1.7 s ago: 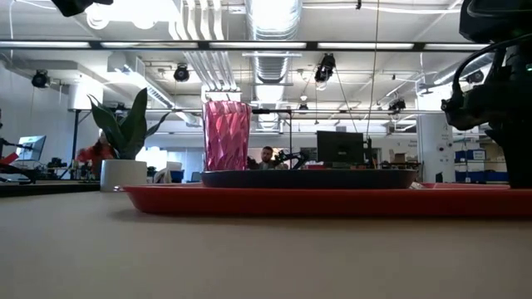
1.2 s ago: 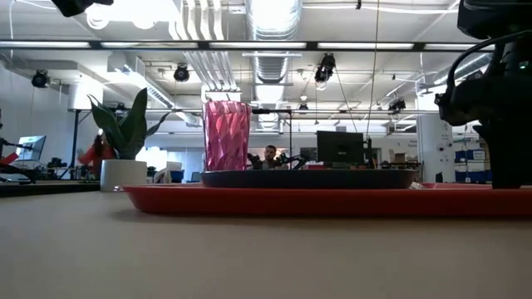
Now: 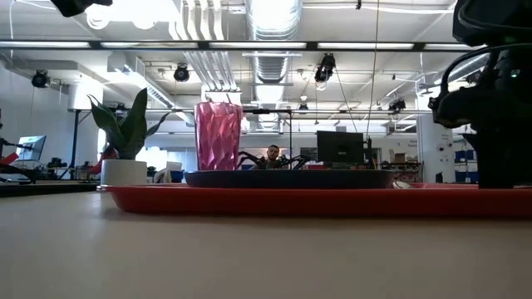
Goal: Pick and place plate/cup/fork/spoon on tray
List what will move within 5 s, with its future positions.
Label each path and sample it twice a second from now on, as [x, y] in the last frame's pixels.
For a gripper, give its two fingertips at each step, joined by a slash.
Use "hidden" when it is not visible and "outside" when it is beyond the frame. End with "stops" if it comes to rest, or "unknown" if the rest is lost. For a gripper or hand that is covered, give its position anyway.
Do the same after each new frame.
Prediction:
red tray: [322, 200] [321, 200] [320, 200] [320, 200] [320, 200] [320, 200] [336, 201] [344, 202] stops
black plate: [289, 180] [288, 180] [287, 180] [287, 180] [287, 180] [287, 180] [312, 180] [324, 180] stops
pink faceted cup: [218, 144] [217, 144] [217, 144] [217, 144] [217, 144] [217, 144] [227, 143] [232, 142] stops
silver fork: [402, 186] [402, 186] [402, 186] [402, 186] [402, 186] [402, 186] [426, 187] [437, 187] stops
robot's left gripper: [116, 6]/[116, 6] [114, 5]/[114, 5] [114, 5]/[114, 5] [114, 6]/[114, 6] [114, 6]/[114, 6] [114, 6]/[114, 6] [116, 5]/[116, 5] [120, 9]/[120, 8] [113, 20]/[113, 20] [161, 87]/[161, 87] [187, 132]/[187, 132]
robot's right gripper: [486, 218]/[486, 218] [471, 214]/[471, 214] [453, 206]/[454, 206] [494, 189]/[494, 189] [473, 176]/[473, 177] [512, 224]/[513, 224] outside [415, 112]/[415, 112] [396, 67]/[396, 67] [394, 7]/[394, 8] [396, 14]/[396, 14]

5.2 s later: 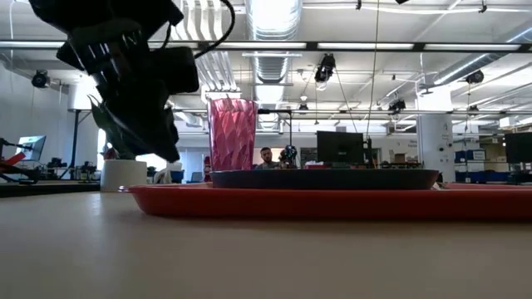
red tray: [344, 202] [344, 202] [321, 203] [300, 206] [293, 207] stops
black plate: [324, 180] [324, 180] [303, 180] [290, 181] [287, 181] stops
pink faceted cup: [232, 142] [232, 142] [218, 140] [202, 137] [198, 135] stops
silver fork: [437, 187] [437, 187] [426, 187] [420, 188] stops
robot's left gripper: [184, 154]/[184, 154] [175, 202]/[175, 202] [147, 208]/[147, 208] [103, 216]/[103, 216] [109, 198]/[109, 198] [170, 29]/[170, 29] [146, 4]/[146, 4] [143, 15]/[143, 15] [141, 11]/[141, 11] [139, 9]/[139, 9] [137, 7]/[137, 7]
robot's right gripper: [396, 13]/[396, 13] [397, 12]/[397, 12] [398, 11]/[398, 11] [400, 10]/[400, 10] [407, 21]/[407, 22] [504, 131]/[505, 131] outside outside outside outside [476, 182]/[477, 182]

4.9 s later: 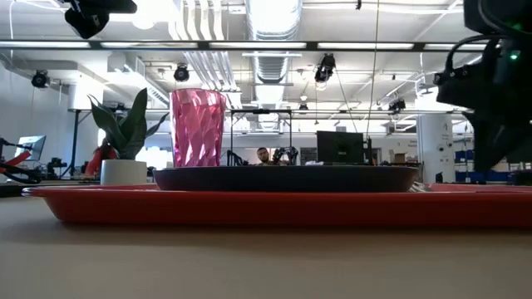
robot's left gripper: [137, 7]/[137, 7] [134, 7]/[134, 7] outside [99, 3]/[99, 3] [100, 15]/[100, 15] [103, 68]/[103, 68] [97, 65]/[97, 65] [94, 71]/[94, 71] [92, 80]/[92, 80] stops
robot's right gripper: [481, 185]/[481, 185] [398, 126]/[398, 126] outside outside outside outside outside outside [437, 45]/[437, 45] [439, 81]/[439, 81] [436, 74]/[436, 75]

